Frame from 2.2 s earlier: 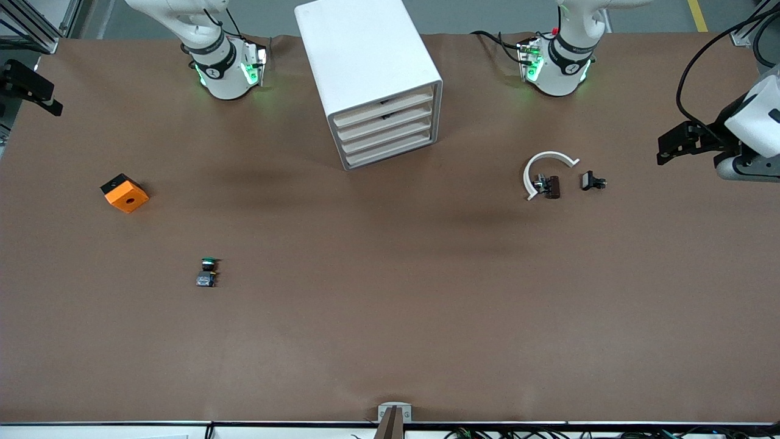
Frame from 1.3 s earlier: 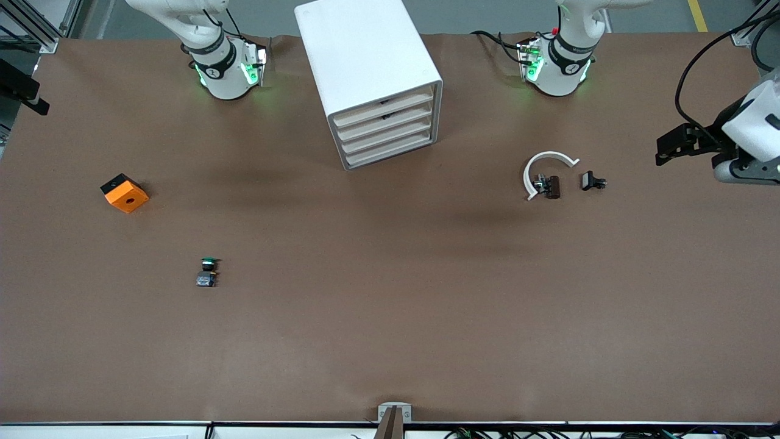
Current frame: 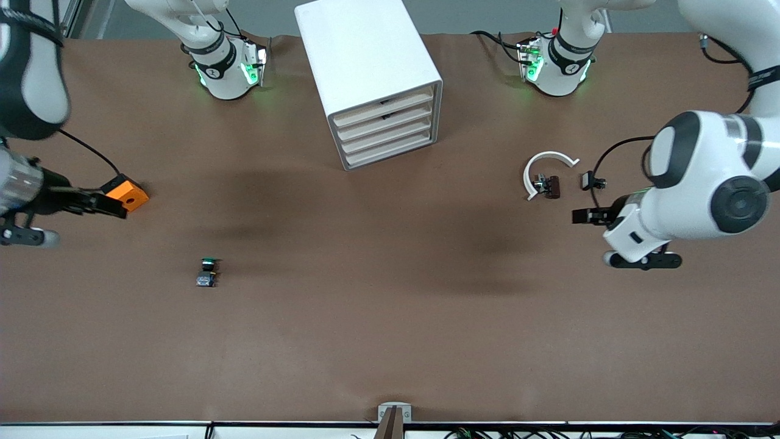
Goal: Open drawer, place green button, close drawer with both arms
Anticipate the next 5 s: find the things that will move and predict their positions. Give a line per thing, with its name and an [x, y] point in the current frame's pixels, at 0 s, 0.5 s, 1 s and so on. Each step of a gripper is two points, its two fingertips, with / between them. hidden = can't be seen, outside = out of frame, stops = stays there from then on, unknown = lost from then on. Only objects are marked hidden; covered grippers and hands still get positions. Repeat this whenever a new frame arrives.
green push button: [207, 272] [207, 272] [207, 272] [207, 272] [207, 272] [207, 272] [203, 271] [198, 270] [175, 246] [152, 215] [147, 193]
robot's left gripper: [578, 218]/[618, 218] [528, 225]/[564, 214] [486, 220]/[514, 196] [461, 206]/[482, 176] [446, 200]/[460, 169] [433, 181]/[443, 154] [428, 166]/[434, 145] [423, 149]/[427, 134] [419, 136]/[422, 123] [417, 125]/[419, 117] [418, 122]/[419, 119]
robot's right gripper: [83, 210]/[123, 214] [150, 249]/[184, 254] [169, 269]/[202, 272] [178, 277]/[209, 281] [186, 279]/[217, 282] [188, 276]/[219, 279] [199, 275]/[214, 276] [195, 274]/[209, 276] [165, 248]/[181, 250] [146, 212]/[162, 216] [143, 193]/[159, 198]

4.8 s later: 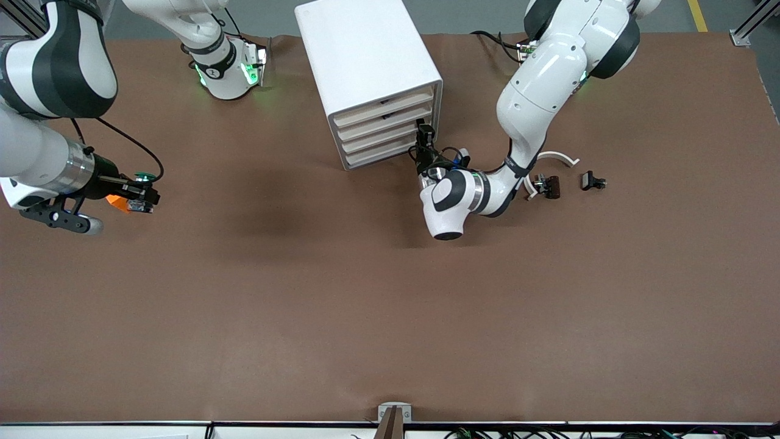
green push button: [143, 194] [154, 191] [164, 191] [173, 190] [214, 188] [293, 181] [347, 172] [380, 161] [404, 157] stops
white cabinet drawer: [381, 118] [382, 119] [386, 131] [390, 143] stops
robot's left gripper: [417, 123]/[419, 118] [418, 123]/[419, 119] [425, 139]/[426, 135] [429, 157]/[430, 152] [434, 170]/[435, 164] [434, 179]/[439, 162] [437, 198]/[451, 172] [442, 219]/[461, 191] [443, 236]/[467, 212] [434, 249]/[459, 227] [417, 248]/[445, 229]
robot's right gripper: [139, 195]/[156, 200] [150, 193]/[166, 198] [151, 193]/[167, 198] [158, 192]/[174, 198] [212, 187]/[227, 196] [294, 179]/[305, 190] [346, 168]/[355, 180] [376, 156]/[382, 169] [399, 152]/[404, 164] [404, 148]/[409, 160] [407, 149]/[412, 161]

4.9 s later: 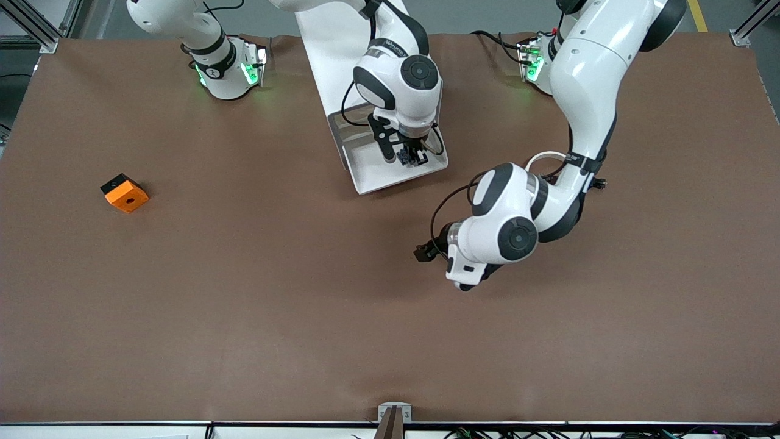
white cabinet drawer: [392, 149] [392, 149] [392, 149] [392, 149] [392, 149] [392, 147] [389, 140] [387, 134] [384, 126] [382, 121] [381, 118]
robot's left gripper: [420, 249]/[448, 230] [408, 244]/[437, 228] [404, 244]/[433, 230] [399, 231]/[429, 219] [390, 209]/[421, 200] [385, 197]/[415, 189] [381, 188]/[411, 181] [373, 176]/[403, 169] [370, 168]/[400, 160] [367, 159]/[396, 150] [365, 153]/[394, 144]
robot's right gripper: [407, 149]/[412, 161] [406, 150]/[412, 164] [408, 140]/[423, 167] [378, 138]/[406, 160] [285, 155]/[326, 166] [176, 177]/[221, 180] [84, 189]/[131, 186] [49, 185]/[96, 184] [38, 186]/[87, 185] [17, 176]/[69, 176] outside/[50, 149]

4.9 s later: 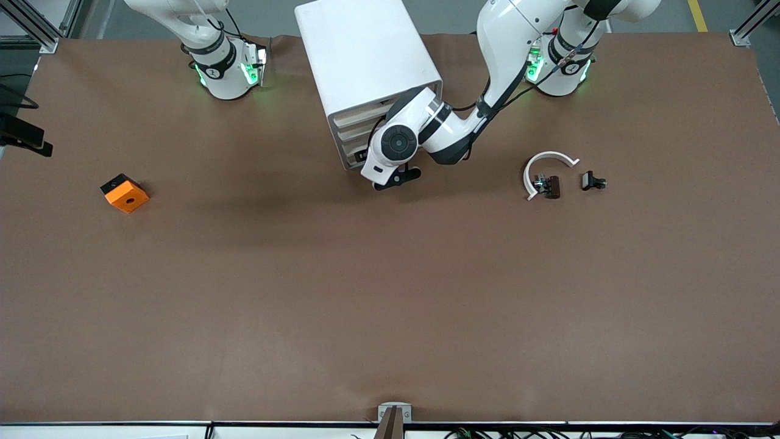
robot's left gripper: [365, 154]/[394, 144] [365, 152]/[394, 142] [376, 175]/[405, 164] [413, 207]/[445, 193] [454, 224]/[488, 210] [512, 217]/[553, 209] [551, 203]/[594, 200] [612, 186]/[657, 189] [647, 170]/[697, 174] [658, 165]/[710, 169] [658, 176]/[709, 178]
robot's right gripper: outside/[49, 152] outside/[53, 134] [7, 127]/[61, 128] [1, 124]/[54, 124] stops

